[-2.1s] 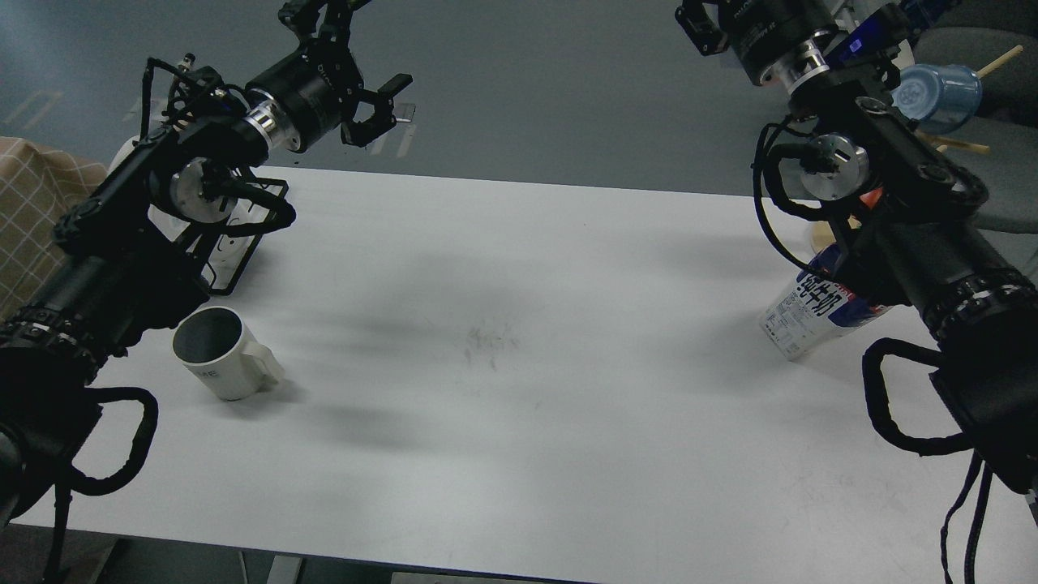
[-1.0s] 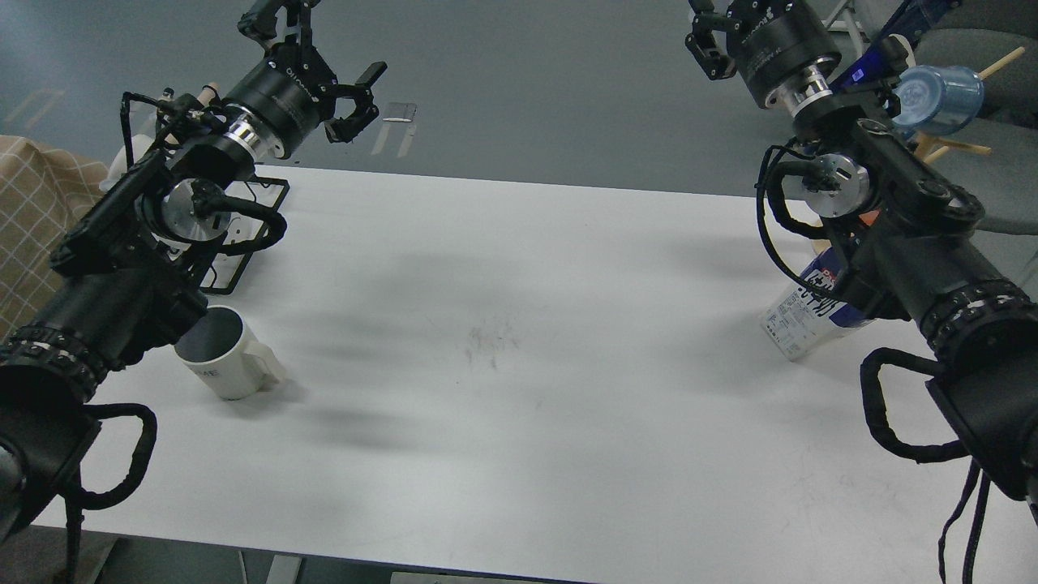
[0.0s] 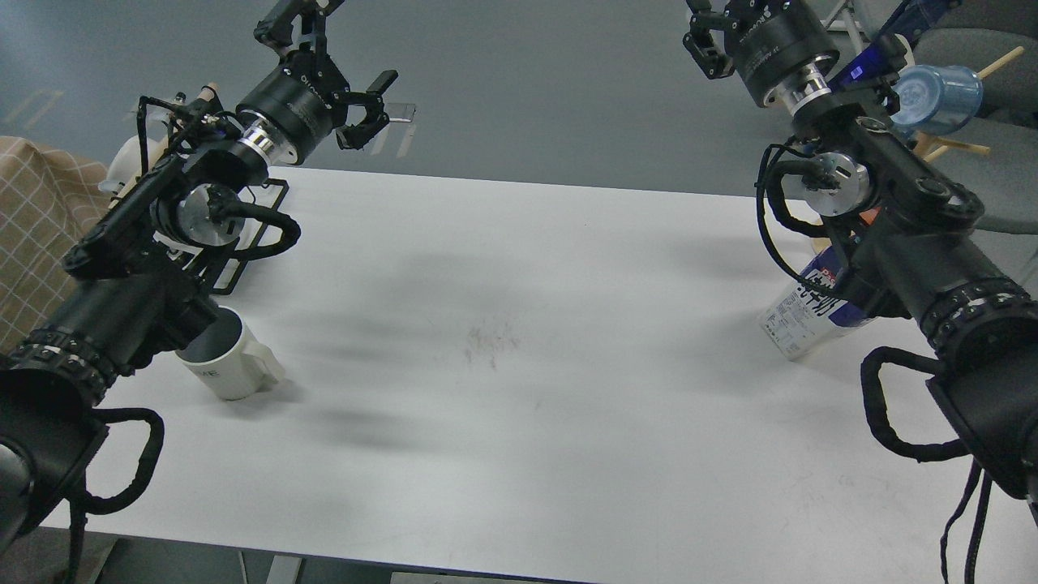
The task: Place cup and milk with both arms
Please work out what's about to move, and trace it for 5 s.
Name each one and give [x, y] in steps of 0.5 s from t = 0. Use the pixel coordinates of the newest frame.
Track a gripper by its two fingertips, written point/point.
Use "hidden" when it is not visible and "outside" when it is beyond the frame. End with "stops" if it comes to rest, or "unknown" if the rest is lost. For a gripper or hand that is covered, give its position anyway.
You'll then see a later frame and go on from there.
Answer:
white mug with dark interior: [227, 352] [227, 352] [227, 352] [227, 352] [227, 352] [227, 352] [227, 352] [265, 331] [349, 288] [453, 266] [474, 309]
robot's left gripper: outside/[387, 70] [354, 18]/[371, 93] [256, 154]/[213, 182] [191, 274]/[129, 273] [180, 317]/[117, 318] [212, 333]/[154, 333] [190, 344]/[186, 344] [197, 338]/[197, 338] [307, 272]/[307, 272] [426, 241]/[426, 241] [447, 286]/[447, 286]
robot's right gripper: outside outside outside outside outside/[630, 2] outside/[632, 4] outside/[634, 8] outside/[633, 8] outside outside outside

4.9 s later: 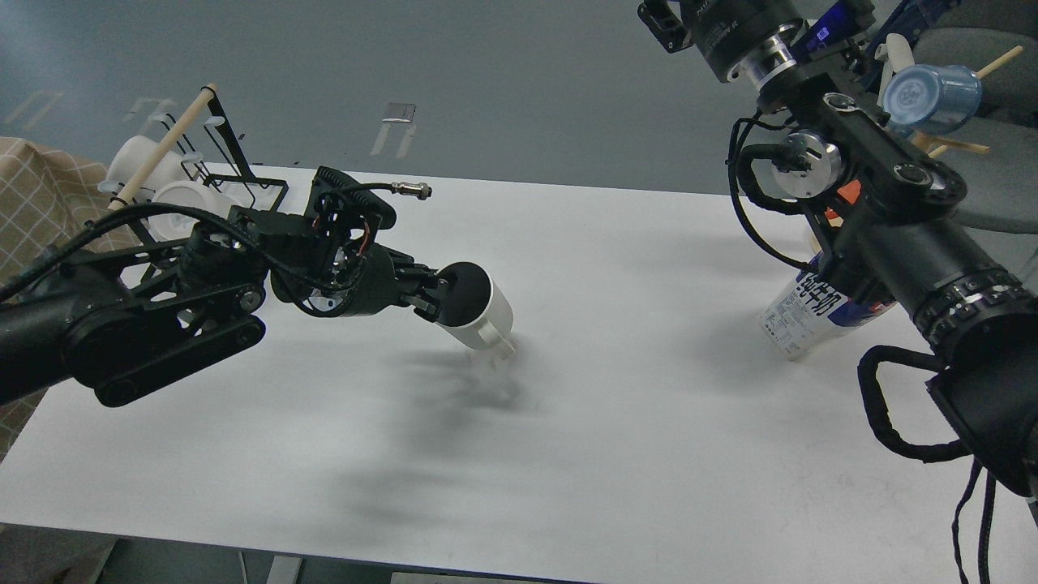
white mug with dark interior: [475, 307] [483, 317] [497, 326] [493, 334] stops
robot's left gripper: [446, 284]/[446, 284] [470, 292]/[470, 292] [475, 301]/[475, 301] [480, 313]/[463, 297] [501, 261]/[453, 225] [471, 30]/[416, 51] outside/[428, 41] outside/[428, 62] [448, 0]/[431, 76] [444, 9]/[426, 83] [440, 17]/[422, 89]
robot's right gripper: outside outside outside outside outside outside [985, 74]/[1035, 79] [954, 267]/[1023, 235] [894, 323]/[955, 290] [859, 320]/[917, 292] [837, 292]/[880, 271]

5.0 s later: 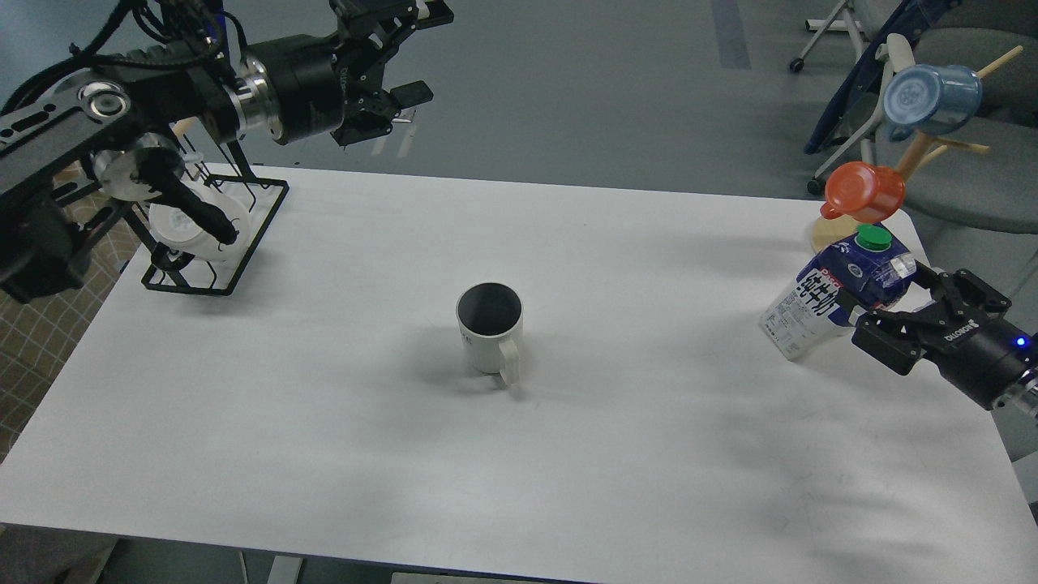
blue and white milk carton: [837, 294] [808, 260] [745, 242] [619, 262] [576, 278] stops
robot's left gripper: [441, 16]/[423, 88] [437, 20]/[419, 92] [433, 24]/[415, 95] [430, 36]/[413, 106] [425, 42]/[408, 111] [424, 40]/[407, 110] [422, 40]/[405, 109] [416, 33]/[400, 104] [410, 23]/[396, 96] outside/[394, 22] outside/[405, 54]
robot's right gripper: [838, 294]/[888, 270] [838, 273]/[840, 272] [737, 212]/[740, 210] [608, 248]/[611, 245] [581, 276]/[596, 260] [576, 285]/[604, 257] [580, 286]/[609, 256] [608, 296]/[636, 264] [732, 254]/[764, 226] outside outside

